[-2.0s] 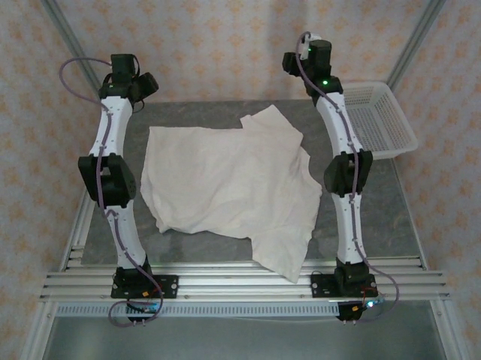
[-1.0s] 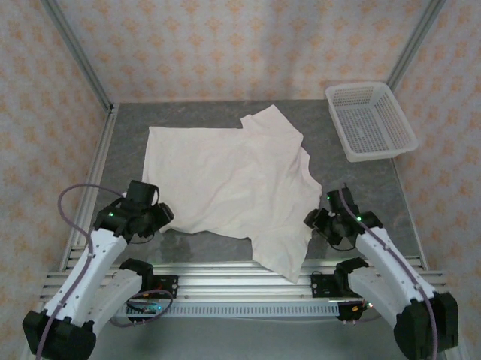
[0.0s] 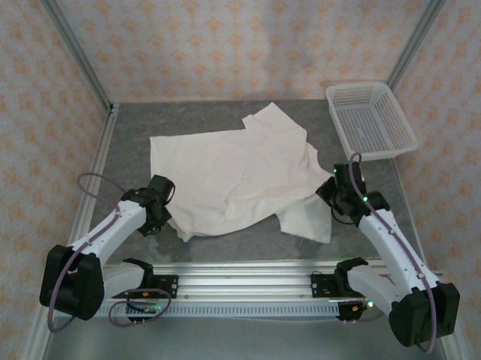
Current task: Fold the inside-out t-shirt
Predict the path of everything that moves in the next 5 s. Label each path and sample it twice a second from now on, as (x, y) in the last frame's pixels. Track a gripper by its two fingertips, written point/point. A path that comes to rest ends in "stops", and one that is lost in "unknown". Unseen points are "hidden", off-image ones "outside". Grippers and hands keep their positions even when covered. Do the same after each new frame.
white t-shirt: (243, 178) (249, 178) (249, 178) (250, 162) (250, 164) (253, 166) (256, 167) (259, 168) stops
robot's left gripper: (152, 224)/(153, 223) (175, 215)/(184, 210) (188, 225)/(188, 224) (170, 163)/(170, 163) (174, 166)/(185, 160) (188, 192)/(201, 191) (162, 202)/(167, 200) (183, 199)/(193, 195) (187, 196)/(195, 196) (159, 207)/(167, 205) (179, 205)/(188, 202)
robot's right gripper: (326, 192)/(326, 192) (329, 188)/(329, 188) (327, 187)/(327, 187) (333, 173)/(333, 173) (328, 178)/(328, 178) (327, 177)/(327, 177) (341, 177)/(341, 177) (336, 176)/(336, 176) (338, 177)/(338, 177) (347, 177)/(347, 177) (346, 177)/(346, 177)

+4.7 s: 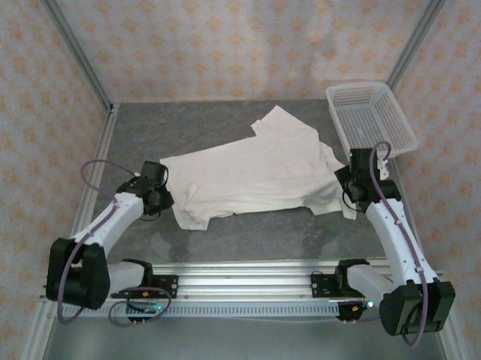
robot's left gripper: (158, 205)/(166, 201) (182, 209)/(191, 206) (161, 170)/(161, 170) (166, 157)/(166, 157) (172, 147)/(172, 147) (159, 174)/(159, 174) (174, 187)/(174, 187) (169, 188)/(175, 185) (175, 188)/(179, 184) (165, 155)/(165, 155) (164, 163)/(164, 163)
robot's right gripper: (348, 178)/(348, 178) (345, 176)/(345, 176) (354, 162)/(354, 162) (354, 160)/(354, 160) (354, 152)/(354, 152) (360, 155)/(360, 155) (345, 166)/(345, 166) (340, 167)/(340, 167) (339, 167)/(339, 167) (340, 155)/(340, 155) (315, 150)/(323, 158)

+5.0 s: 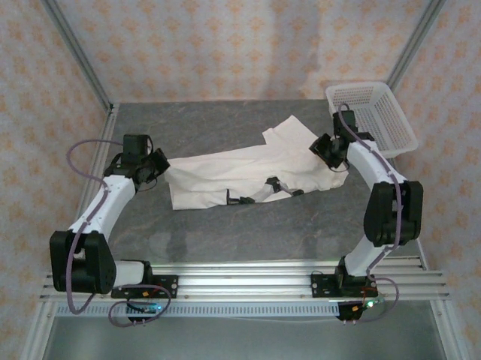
white t-shirt: (259, 169) (258, 169) (257, 169) (257, 169) (257, 169) (264, 148) (271, 127) (276, 130) (264, 139) (240, 98) (233, 117)
robot's left gripper: (164, 163)/(164, 163) (167, 166)/(167, 166) (167, 164)/(167, 164) (167, 164)/(167, 164) (167, 165)/(167, 165) (167, 165)/(167, 165) (140, 100)/(140, 100) (78, 76)/(78, 76) (92, 43)/(92, 43) (87, 4)/(87, 4) (154, 150)/(154, 150)
robot's right gripper: (314, 151)/(323, 158) (331, 178)/(338, 184) (328, 176)/(335, 182) (328, 173)/(335, 180) (326, 175)/(333, 182) (326, 177)/(326, 177) (374, 83)/(374, 83) outside outside outside (322, 123)/(322, 123)

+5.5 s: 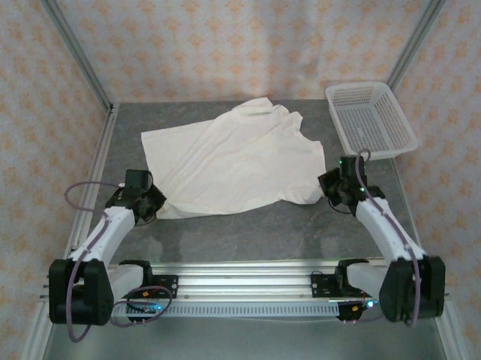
white t-shirt: (240, 163) (251, 176) (251, 176) (251, 176) (250, 176) (250, 176) (250, 175) (247, 172) (243, 166) stops
robot's left gripper: (158, 201)/(158, 201) (150, 218)/(156, 207) (167, 164)/(167, 164) (172, 145)/(172, 145) (174, 118)/(174, 118) (163, 120)/(163, 120) (164, 147)/(164, 147) (172, 139)/(172, 139) (172, 122)/(172, 122) (149, 124)/(153, 119) (138, 172)/(153, 156)
robot's right gripper: (323, 182)/(323, 182) (355, 216)/(358, 227) (324, 171)/(324, 171) (324, 182)/(324, 182) (322, 192)/(322, 192) (319, 193)/(319, 193) (319, 193)/(319, 193) (319, 194)/(319, 194) (317, 195)/(319, 198) (329, 186)/(333, 193) (314, 202)/(322, 209)

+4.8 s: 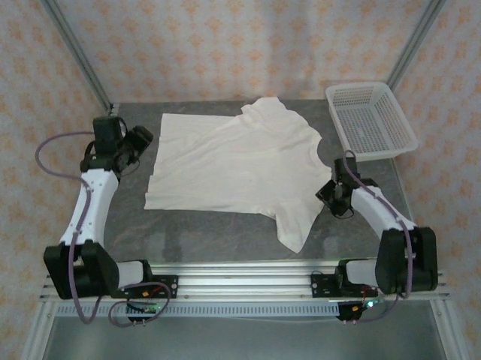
white t-shirt: (243, 164) (243, 165) (246, 166) (249, 166) (249, 166) (250, 164) (250, 164) (250, 164) (250, 164) (250, 164) (253, 166)
robot's left gripper: (139, 145)/(148, 135) (136, 196)/(151, 180) (138, 227)/(149, 213) (144, 214)/(155, 201) (155, 198)/(155, 198) (153, 184)/(155, 182) (145, 181)/(150, 174) (155, 196)/(160, 189) (156, 199)/(160, 193) (156, 194)/(156, 194) (147, 207)/(147, 207)
robot's right gripper: (321, 197)/(329, 205) (320, 206)/(320, 206) (329, 203)/(329, 203) (329, 202)/(329, 202) (330, 199)/(330, 199) (331, 196)/(331, 196) (331, 195)/(331, 195) (331, 196)/(331, 196) (331, 195)/(331, 195) (331, 195)/(331, 195) (340, 199)/(340, 199)

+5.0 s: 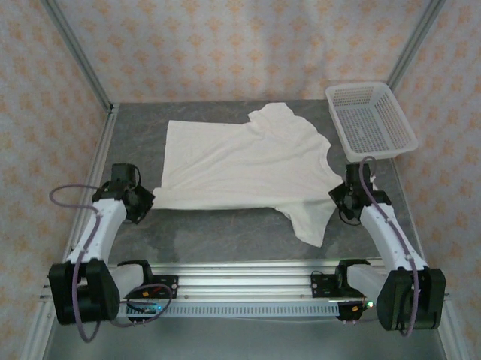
robot's left gripper: (147, 207)/(147, 207) (149, 221)/(149, 221) (153, 188)/(153, 188) (157, 184)/(157, 184) (160, 180)/(160, 180) (155, 170)/(160, 165) (186, 177)/(189, 175) (184, 178)/(188, 175) (177, 172)/(184, 168) stops
robot's right gripper: (340, 199)/(340, 199) (337, 213)/(337, 213) (342, 198)/(342, 198) (338, 182)/(338, 182) (334, 178)/(334, 178) (338, 165)/(343, 172) (327, 184)/(334, 191) (323, 194)/(330, 201) (319, 218)/(328, 225) (320, 219)/(320, 219) (307, 143)/(307, 143)

